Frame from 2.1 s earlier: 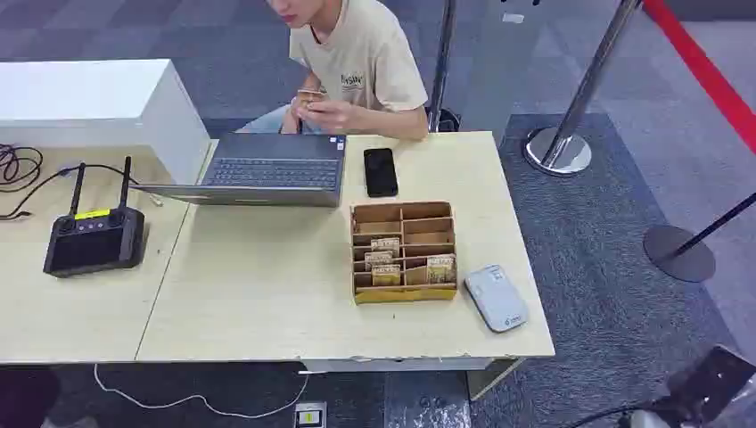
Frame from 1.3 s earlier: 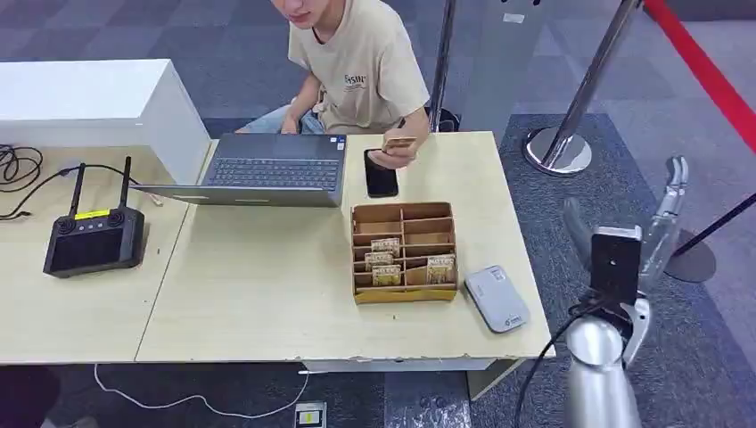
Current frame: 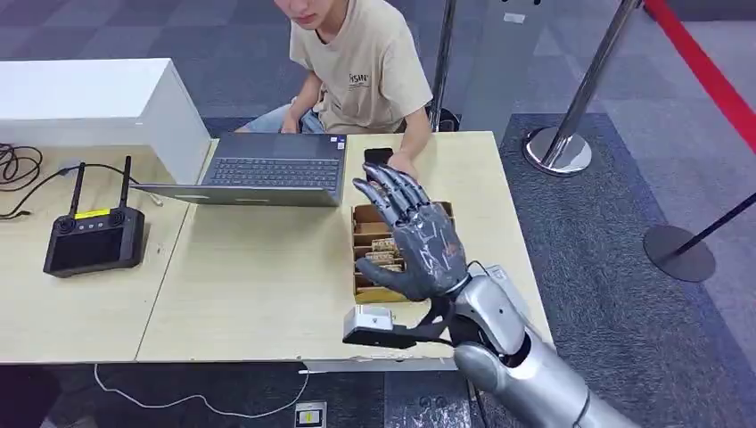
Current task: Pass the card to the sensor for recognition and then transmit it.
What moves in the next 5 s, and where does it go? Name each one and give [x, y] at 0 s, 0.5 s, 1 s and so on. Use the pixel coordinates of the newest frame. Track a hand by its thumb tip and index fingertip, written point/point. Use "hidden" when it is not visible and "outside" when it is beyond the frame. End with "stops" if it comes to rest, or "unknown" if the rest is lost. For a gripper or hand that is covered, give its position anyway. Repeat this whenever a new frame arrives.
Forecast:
yellow hotel key card: hidden hidden [389, 210] [398, 220] [405, 218] [422, 218] [440, 218] [482, 244] [521, 272] [520, 281] [520, 287]
robot hand: [358, 262]/[356, 181] [376, 244]/[361, 173] [397, 244]/[369, 180] [404, 236]/[384, 192] [408, 229]/[397, 209] [429, 227]/[421, 210] [451, 225]/[445, 210] [492, 251]/[493, 235] [529, 280]/[534, 262] [526, 289]/[528, 269] [524, 297]/[524, 275]
human hand on the right: [395, 174]/[376, 175] [395, 186]/[372, 187] [392, 197]/[367, 193] [396, 194]/[370, 189] [396, 197]/[372, 197] [376, 114]/[363, 108] [357, 31]/[354, 18] [344, 14]/[341, 0] [335, 15]/[331, 0] stops

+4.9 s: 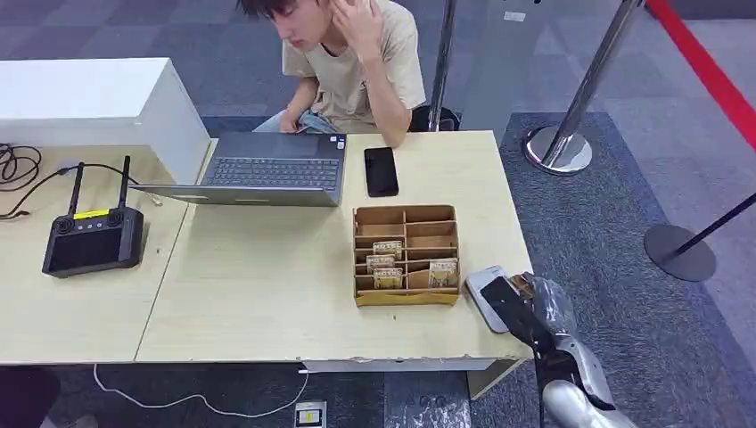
yellow hotel key card: [520, 287] [518, 280] [505, 246] [504, 226] [514, 230] [502, 252] [499, 267] [496, 284] [483, 284] [480, 277] [465, 252]
robot hand: [523, 297]/[523, 275] [523, 291]/[524, 268] [510, 256]/[516, 232] [507, 234]/[516, 209] [513, 238]/[519, 213] [506, 248]/[512, 223] [501, 262]/[506, 240] [500, 280]/[502, 257] [489, 280]/[488, 258] [483, 273]/[482, 249] [470, 249]/[470, 223]
human hand on the right: [337, 18]/[333, 0] [337, 17]/[333, 0] [346, 17]/[343, 0] [338, 18]/[339, 0] [333, 23]/[339, 2] [331, 26]/[327, 12] [313, 28]/[285, 34] [317, 30]/[310, 17] [313, 32]/[307, 11] [312, 25]/[304, 4] [310, 26]/[301, 6]

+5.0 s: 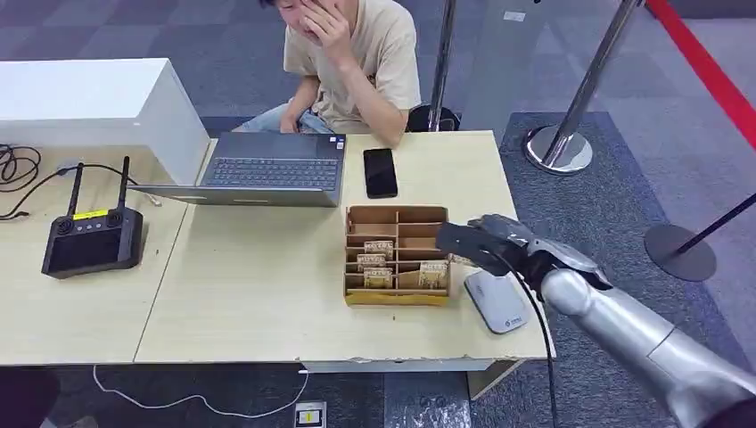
yellow hotel key card: [465, 252] [456, 200] [422, 182] [428, 180] [434, 177] [435, 172] [416, 157] [390, 137] [360, 112] [330, 88] [306, 99]
robot hand: [470, 249]/[470, 223] [459, 208]/[456, 184] [425, 189]/[426, 163] [431, 189]/[429, 166] [437, 188]/[431, 168] [439, 192]/[433, 168] [427, 209]/[433, 154] [437, 224]/[453, 152] [462, 237]/[486, 156] [488, 249]/[520, 161] [609, 302]/[669, 242]
human hand on the right: [310, 26]/[301, 6] [326, 38]/[318, 22] [391, 156]/[358, 161] [408, 158]/[382, 174] [426, 160]/[405, 187] [436, 161]/[424, 194] [420, 155]/[421, 180] [393, 139]/[397, 155] [359, 115]/[356, 122] [326, 92]/[316, 90] [305, 102]/[298, 109]

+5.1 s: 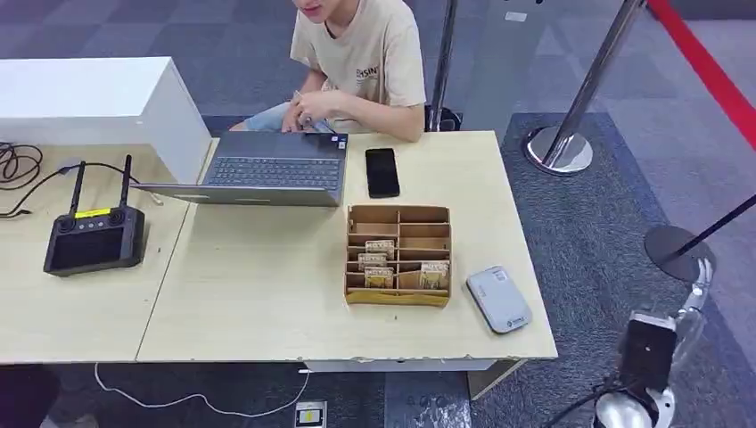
human hand on the right: [301, 105]/[295, 116] [299, 106]/[293, 117] [321, 134]/[323, 147] [343, 161]/[353, 177] [358, 184]/[372, 208] [360, 199]/[372, 226] [352, 195]/[370, 219] [353, 197]/[369, 218] [329, 118]/[327, 108] [321, 80]/[317, 65] [320, 56]/[317, 45]

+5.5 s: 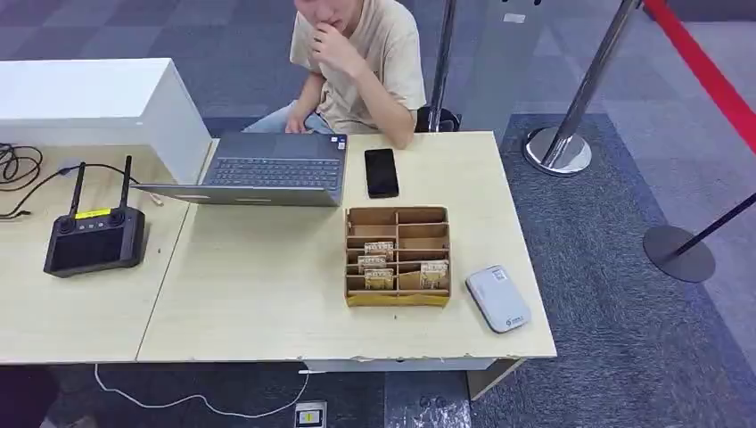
robot hand: outside outside outside [651, 370]/[704, 328] [653, 286]/[717, 218] [599, 180]/[634, 101] [471, 179]/[513, 94] [428, 214]/[450, 138] [410, 233]/[426, 163] [397, 239]/[409, 169] [386, 244]/[394, 175]

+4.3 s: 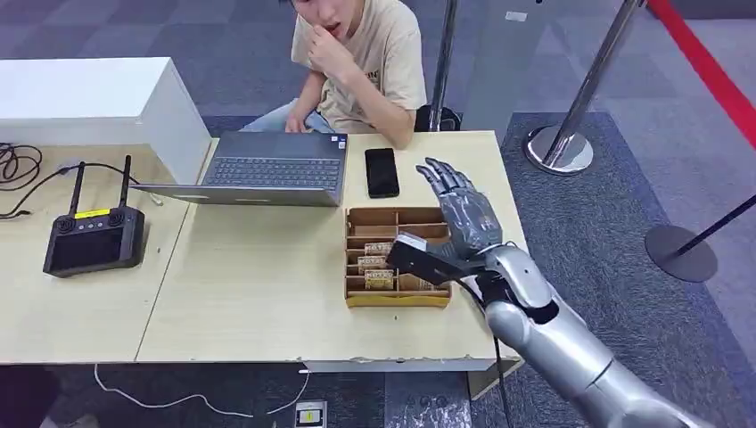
robot hand: [403, 238]/[417, 168] [387, 241]/[398, 170] [384, 249]/[389, 181] [382, 255]/[381, 188] [379, 260]/[374, 195] [378, 264]/[369, 200] [377, 264]/[369, 201] [377, 264]/[369, 201] [387, 246]/[382, 220] [388, 242]/[382, 213] [385, 255]/[370, 195]

